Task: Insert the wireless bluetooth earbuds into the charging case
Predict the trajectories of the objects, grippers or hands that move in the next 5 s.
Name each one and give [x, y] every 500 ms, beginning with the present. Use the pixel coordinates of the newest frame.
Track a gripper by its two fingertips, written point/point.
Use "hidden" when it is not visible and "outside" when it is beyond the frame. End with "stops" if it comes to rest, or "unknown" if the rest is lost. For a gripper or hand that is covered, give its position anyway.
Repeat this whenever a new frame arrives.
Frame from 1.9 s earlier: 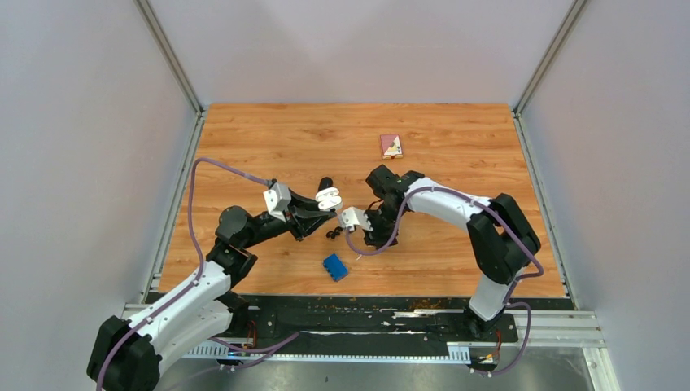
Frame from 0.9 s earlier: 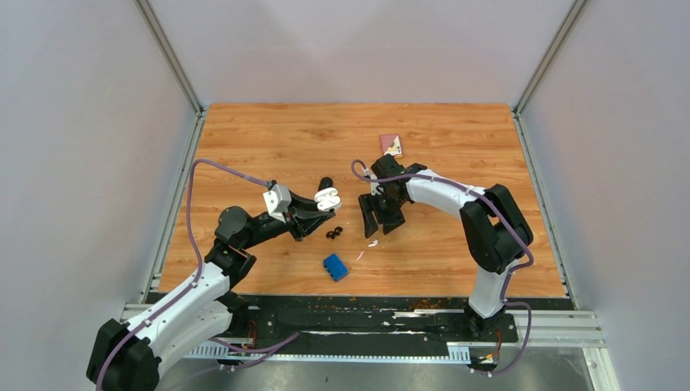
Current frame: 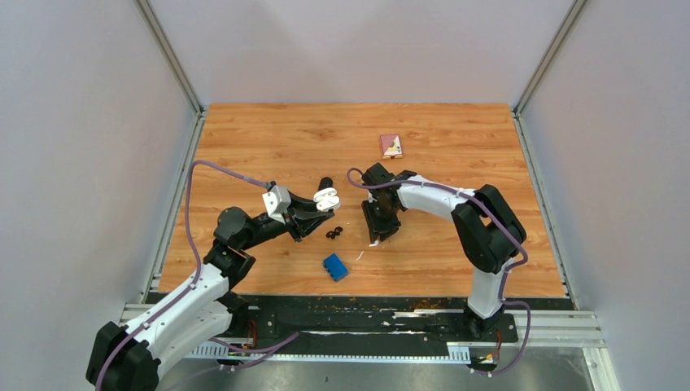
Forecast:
white charging case: [327, 199] [327, 200] [328, 200] [328, 200] [328, 200] [330, 202] [335, 203] [340, 208] hidden hidden hidden
white earbud: [374, 244] [380, 246] [379, 244] [381, 244] [384, 243] [383, 231] [379, 202] [359, 198] [343, 206] [334, 210] [330, 213]
robot's left gripper: [330, 205]/[333, 211] [330, 206]/[333, 211] [331, 206]/[333, 212] [331, 207]/[333, 212] [331, 207]/[333, 212] [331, 207]/[333, 213] [335, 209]/[338, 214] [344, 217]/[345, 223] stops
robot's right gripper: [372, 241]/[380, 240] [378, 244]/[386, 241] [377, 242]/[384, 238] [379, 242]/[386, 239] [382, 241]/[387, 239] [384, 233]/[388, 230] [384, 197]/[387, 192] [355, 202]/[356, 195] [334, 211]/[335, 204] [329, 214]/[330, 208] [328, 216]/[329, 210]

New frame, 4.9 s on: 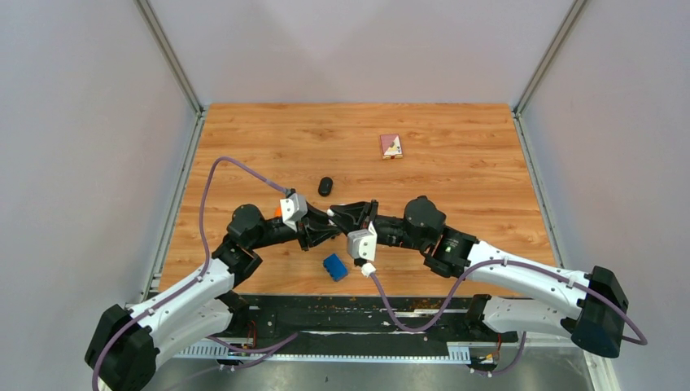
white charging case: hidden hidden [336, 212] [335, 210] [333, 209] [333, 207] [331, 206] [331, 205] [331, 205] [331, 205] [327, 201]
robot's left gripper: [342, 222]/[344, 227] [342, 221]/[343, 227] [341, 221]/[343, 226] [340, 221]/[342, 226] [338, 217]/[340, 223] [337, 216]/[339, 222] [336, 214]/[338, 220] [335, 214]/[338, 220] [335, 214]/[337, 220] stops
robot's right gripper: [328, 216]/[329, 210] [327, 218]/[327, 212] [327, 219]/[327, 213] [326, 217]/[326, 211] [325, 214]/[326, 208] [323, 213]/[324, 207] [323, 211]/[324, 206] [324, 211]/[325, 206] [326, 211]/[327, 204] [326, 209]/[327, 205] [336, 191]/[337, 190]

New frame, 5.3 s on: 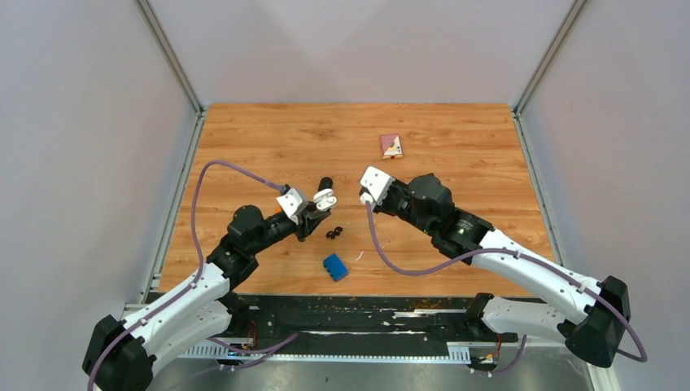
white charging case: [325, 199] [308, 189] [296, 182] [297, 184] [303, 189] [307, 193] [293, 189] [309, 198] [336, 195] [343, 193] [344, 195]
robot's left gripper: [326, 206]/[329, 210] [308, 193]/[312, 197] [297, 187]/[302, 190] [298, 189]/[303, 192] [309, 197]/[313, 201] [311, 200]/[315, 204] [291, 189]/[296, 195] [306, 198]/[310, 203] [342, 196]/[344, 201] stops
robot's right gripper: [370, 183]/[371, 182] [357, 196]/[361, 189] [334, 190]/[334, 185] [334, 198]/[334, 195] [329, 193]/[329, 190] [325, 200]/[325, 195] [322, 202]/[322, 198] [340, 195]/[340, 190] [377, 182]/[380, 154] [373, 199]/[373, 179] [358, 207]/[356, 188]

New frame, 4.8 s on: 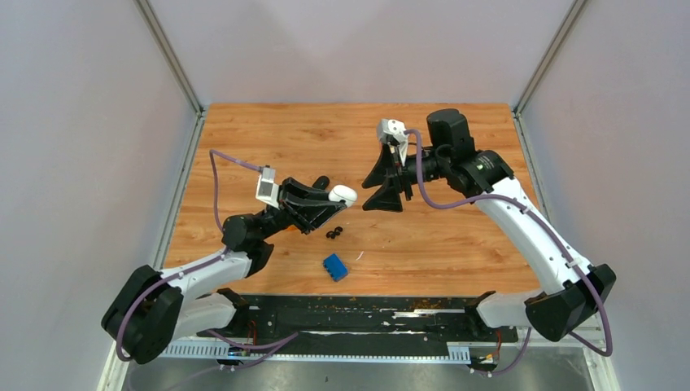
white charging case: [343, 195] [345, 195] [344, 195] [354, 203] [356, 213] [352, 218] stops
robot's left gripper: [345, 197]/[345, 202] [347, 197]/[347, 202] [347, 198]/[347, 202] [340, 200]/[345, 215] [345, 216]/[350, 231] [352, 222]/[354, 230] [352, 223]/[354, 231] [352, 224]/[354, 231] stops
robot's right gripper: [362, 206]/[361, 186] [354, 206]/[352, 190] [350, 205]/[349, 194] [362, 210]/[362, 202] [364, 219]/[363, 211] [362, 222]/[360, 214] [360, 225]/[358, 217] [359, 227]/[358, 219] [359, 228]/[358, 220] [357, 230]/[355, 216] [352, 216]/[352, 203]

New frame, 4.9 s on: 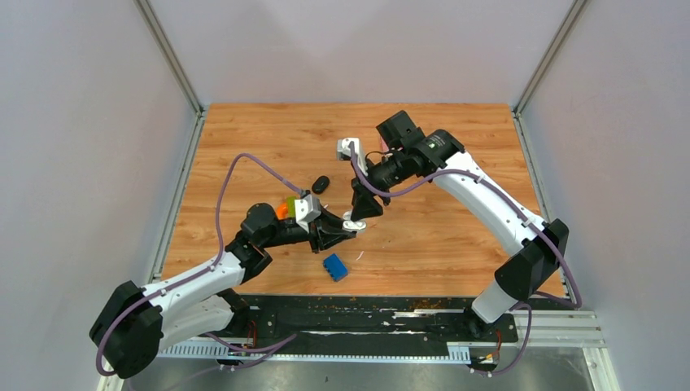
white charging case: [354, 224] [342, 210] [331, 194] [326, 178] [321, 161] [321, 166] [321, 171] stops
white earbud: [322, 206] hidden hidden hidden [322, 206] [322, 209] [322, 211] hidden hidden hidden [325, 220]
robot's left gripper: [354, 227]/[355, 233] [352, 228]/[354, 234] [332, 198]/[335, 204] [325, 165]/[328, 172] [328, 166]/[331, 173] [327, 175]/[329, 181] [327, 177]/[329, 184] stops
robot's right gripper: [352, 218]/[352, 205] [354, 192]/[353, 178] [368, 169]/[370, 164] [337, 190]/[337, 184] [330, 193]/[329, 188] [323, 205]/[320, 197] [325, 210]/[323, 201] [324, 218]/[320, 209] [326, 220]/[323, 212] stops

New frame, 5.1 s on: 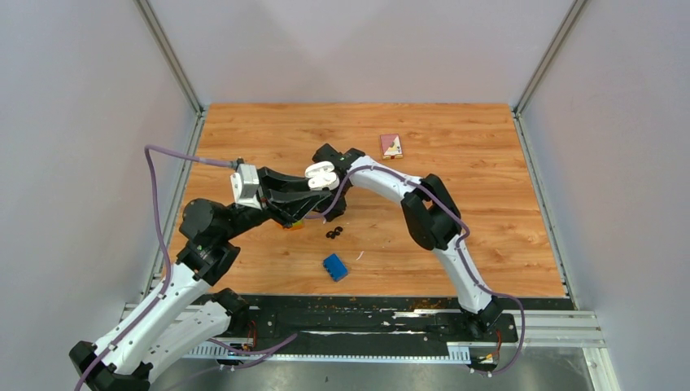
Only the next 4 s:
white charging case: [321, 176] [328, 159] [318, 158] [316, 164] [318, 168] stops
white earbud: [325, 220] [351, 186] hidden [365, 170] [364, 171] [365, 171] [369, 178] [372, 181] [374, 181]
robot's left gripper: [327, 182]/[329, 188] [333, 148]/[337, 154] [324, 165]/[327, 171] [320, 171]/[324, 176] stops
robot's right gripper: [330, 219]/[329, 214] [383, 176]/[383, 174] [379, 185]/[380, 182] [364, 165]/[372, 159] [368, 168]/[375, 165] [367, 168]/[372, 165] [366, 170]/[369, 169] [382, 186]/[383, 185] [372, 170]/[375, 165]

